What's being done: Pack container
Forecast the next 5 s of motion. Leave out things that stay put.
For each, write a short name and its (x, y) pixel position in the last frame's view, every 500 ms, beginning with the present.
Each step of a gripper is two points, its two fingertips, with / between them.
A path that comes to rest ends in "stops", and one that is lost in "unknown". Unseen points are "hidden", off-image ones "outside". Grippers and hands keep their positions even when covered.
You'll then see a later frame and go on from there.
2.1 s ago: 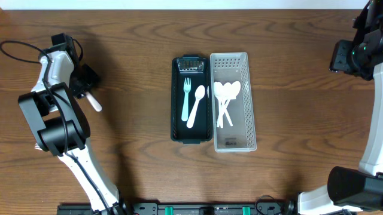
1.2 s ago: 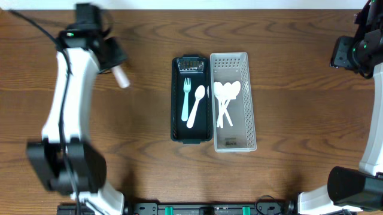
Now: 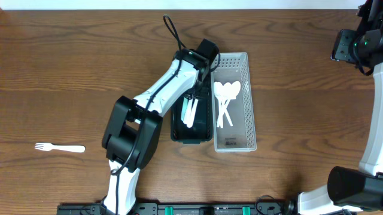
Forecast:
white plastic fork: (60, 148) (60, 148) (60, 148) (60, 148) (60, 148) (60, 147) (61, 142) (67, 135) (88, 113) (148, 80) (168, 89)
robot's left gripper: (192, 93)/(202, 95) (114, 53)/(134, 49) (29, 129)/(35, 96) (43, 156)/(41, 127) (50, 156)/(55, 130) (50, 150)/(56, 124) (52, 144)/(56, 124) (57, 137)/(58, 134) (83, 114)/(84, 113) (151, 65)/(152, 65) (192, 86)/(193, 86)

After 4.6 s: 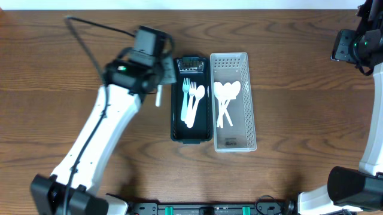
white plastic fork: (160, 82) (170, 91) (180, 99) (184, 103) stops
robot's left gripper: (164, 68)/(165, 67) (195, 89)/(195, 89) (188, 88)/(204, 90) (142, 48)/(173, 49) (60, 32)/(94, 25) (76, 63)/(108, 58) (90, 101)/(126, 101) (87, 111)/(125, 111) (102, 137)/(134, 139) (106, 154)/(136, 158) (106, 154)/(136, 158)
robot's right gripper: (338, 48)/(360, 53) (338, 48)/(360, 53) (338, 48)/(360, 53) (328, 23)/(351, 27) (276, 6)/(308, 7) (302, 46)/(333, 51) (301, 85)/(335, 89) (288, 114)/(320, 114) (281, 142)/(312, 141) (281, 141)/(314, 138) (281, 119)/(315, 117)

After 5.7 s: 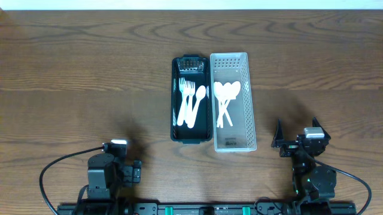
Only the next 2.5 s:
robot's left gripper: (106, 154)/(136, 158) (103, 153)/(134, 156) (89, 125)/(125, 124) (102, 121)/(135, 124) stops

